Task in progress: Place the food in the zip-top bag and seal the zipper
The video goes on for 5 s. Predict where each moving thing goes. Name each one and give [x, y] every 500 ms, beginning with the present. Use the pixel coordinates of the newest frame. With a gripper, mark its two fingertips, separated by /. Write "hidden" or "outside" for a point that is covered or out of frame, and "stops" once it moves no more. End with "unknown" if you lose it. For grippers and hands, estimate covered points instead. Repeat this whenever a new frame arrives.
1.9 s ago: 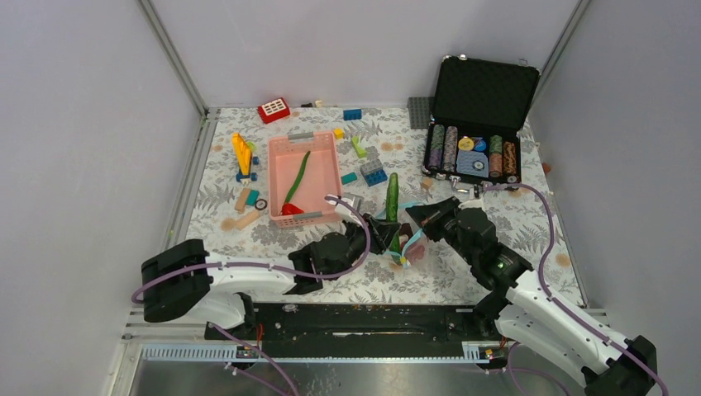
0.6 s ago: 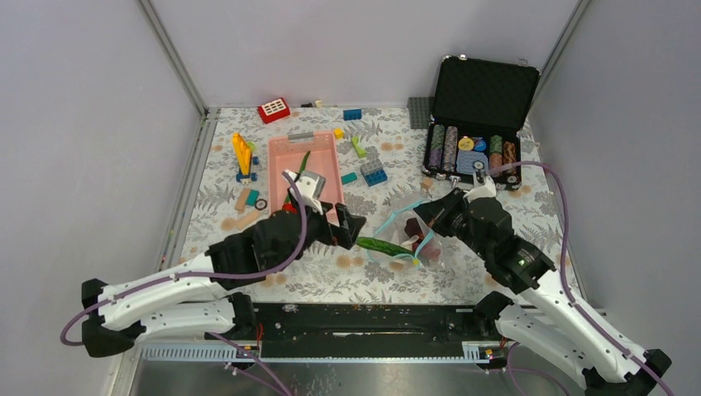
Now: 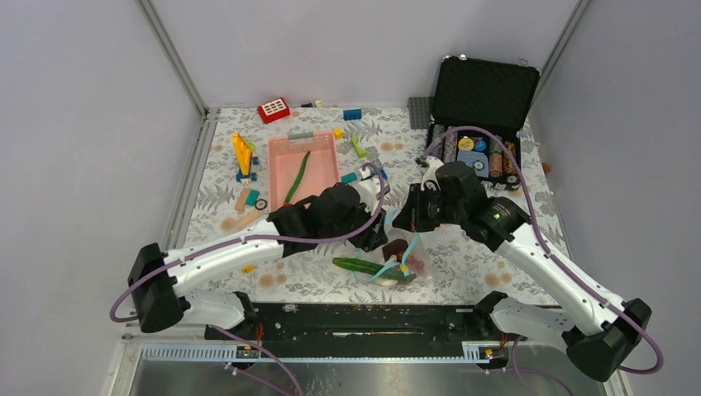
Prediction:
green cucumber: [370, 268] [375, 273] [373, 276] [373, 279] hidden hidden hidden hidden hidden [401, 242] [401, 240]
robot's left gripper: [378, 232]/[387, 239] [375, 231]/[375, 231] [376, 232]/[377, 232] [378, 233]/[379, 233] [379, 234]/[379, 234] [379, 240]/[379, 240] [375, 240]/[376, 240] [373, 237]/[373, 237] [375, 223]/[376, 223] [377, 222]/[378, 222] [380, 219]/[380, 219]
robot's right gripper: [393, 223]/[393, 223] [393, 233]/[406, 223] [388, 273]/[385, 238] [359, 299]/[352, 266] [358, 292]/[354, 262] [355, 280]/[354, 269] [377, 255]/[381, 245] [381, 244]/[387, 236] [385, 254]/[400, 232] [394, 234]/[418, 209] [402, 224]/[420, 210]

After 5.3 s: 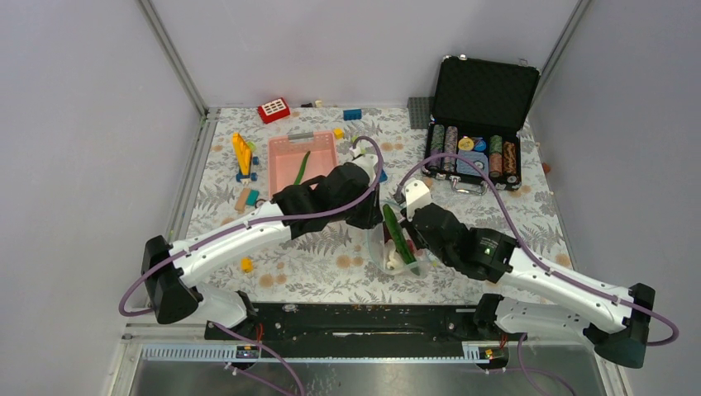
green cucumber: [400, 237] [402, 240] [404, 242] [401, 245] [389, 247] [383, 249] [387, 250] [392, 236] [405, 229] stops
dark red toy food: [396, 237] [401, 235] [406, 233] [404, 235] [406, 238] [409, 238] [408, 236] [393, 229] stops
white toy garlic: [394, 260] [399, 259] [403, 257] [399, 260] hidden hidden hidden [383, 242] stops
robot's left gripper: [379, 217]/[382, 218] [362, 206]/[394, 214] [331, 193]/[365, 199] [360, 223]/[387, 235] [370, 224]/[388, 229] [377, 221]/[394, 227] [381, 218]/[381, 218] [372, 199]/[372, 199] [380, 196]/[380, 196] stops
robot's right gripper: [410, 220]/[410, 220] [414, 220]/[414, 220] [415, 221]/[415, 221] [413, 221]/[413, 221] [411, 223]/[411, 223] [410, 224]/[410, 224] [415, 223]/[415, 223] [427, 218]/[427, 218] [420, 211]/[439, 205] [416, 213]/[432, 206] [421, 216]/[423, 216]

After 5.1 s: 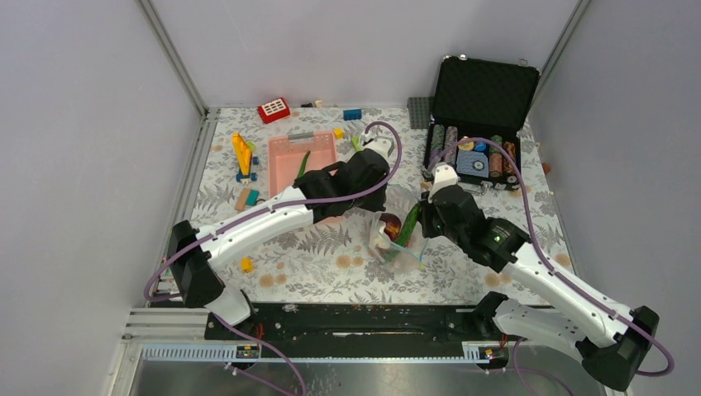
green cucumber: [405, 231] [412, 228] [407, 221] [406, 217] stops
long green chili pepper: [298, 177] [298, 177] [298, 177] hidden hidden [298, 178] [300, 179] [305, 184] [304, 187] [304, 173] [346, 164]
red toy pepper: hidden hidden hidden hidden [291, 209] [291, 209] [291, 209] [313, 203] [315, 207] stops
robot's left gripper: [384, 198]/[385, 198] [391, 194]/[392, 194] [372, 186]/[399, 192] [358, 187]/[387, 200] [305, 172]/[337, 171] [296, 171]/[317, 169] [302, 176]/[315, 175] [309, 175]/[310, 175] [307, 175]/[308, 175] [302, 153]/[303, 152] [352, 152]/[353, 153]
robot's right gripper: [419, 216]/[419, 216] [416, 206]/[416, 206] [416, 201]/[416, 201] [420, 196]/[420, 196] [419, 197]/[419, 197] stops

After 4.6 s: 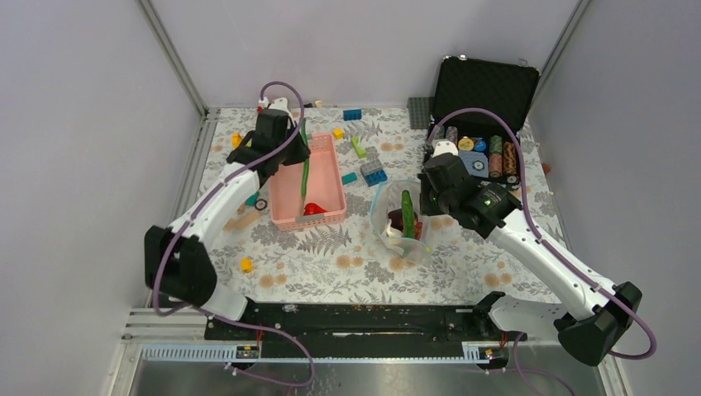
long green chili pepper: [305, 170] [358, 163] [385, 168] [390, 189] [392, 209] [383, 232] stops
robot's left gripper: [307, 151]/[309, 151] [360, 155]/[361, 155] [388, 161]/[389, 162] [391, 184]/[392, 185] [397, 203]/[402, 206] [383, 198]/[408, 213] [326, 158]/[358, 157] [292, 193]/[322, 187] [298, 210]/[326, 207] [301, 214]/[325, 212] [294, 212]/[316, 209]

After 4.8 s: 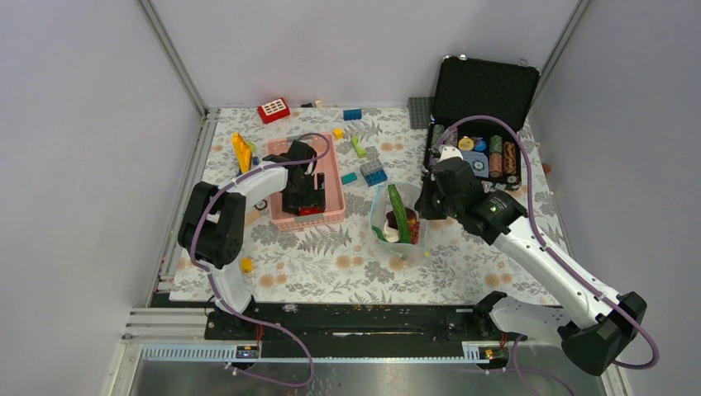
red toy pepper: [310, 209] [306, 206] [302, 200] [345, 192] [386, 198] [409, 227] [408, 236] [407, 245] [408, 250] stops
robot's left gripper: [299, 214]/[322, 211] [287, 207]/[310, 202] [290, 200]/[310, 194] [300, 162]/[321, 157] [386, 195]/[399, 215] [400, 208]/[413, 229] [398, 201]/[417, 228] [362, 178]/[393, 196] [334, 218]/[362, 222] [363, 222]/[384, 222] [384, 228]/[387, 228]

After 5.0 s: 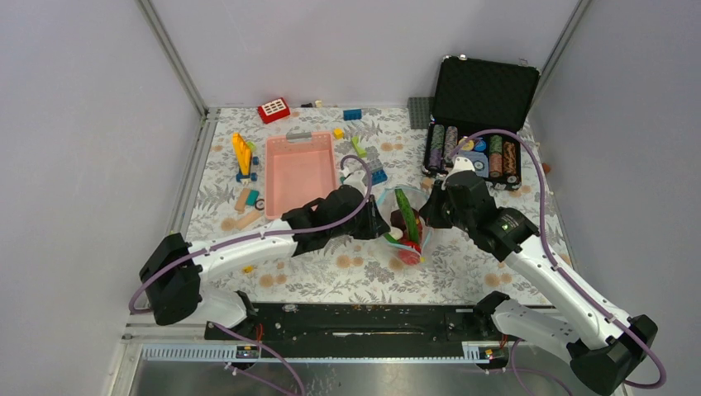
green cucumber: [407, 216] [407, 205] [407, 218] [408, 228] [413, 225] [420, 226] [424, 228] [425, 229] [416, 232] [408, 235] [407, 239]
long green chili pepper: [391, 235] [393, 221] [385, 224] [386, 225] [390, 225] [398, 219] [403, 213] [407, 212] [399, 221] [393, 231] hidden
red toy pepper: [409, 253] [390, 241] [379, 242] [381, 246] [384, 245] [386, 243] hidden [389, 241] [371, 232] [362, 235] [365, 248]
robot's left gripper: [385, 228]/[389, 228] [392, 198]/[396, 199] [388, 213]/[389, 216] [390, 211]/[391, 214] [392, 211]/[395, 221] [368, 212]/[380, 238] [386, 223]/[399, 250] [388, 235]/[389, 236] [387, 204]/[387, 204] [383, 218]/[383, 218] [383, 229]/[383, 230]
robot's right gripper: [421, 211]/[421, 211] [395, 228]/[397, 228] [417, 223]/[439, 215] [411, 203]/[432, 189] [420, 185]/[420, 185] [442, 188]/[442, 188] [446, 194]/[446, 194] [450, 195]/[450, 195] [449, 208]/[450, 208] [436, 216]/[466, 202] [413, 251]/[418, 213]

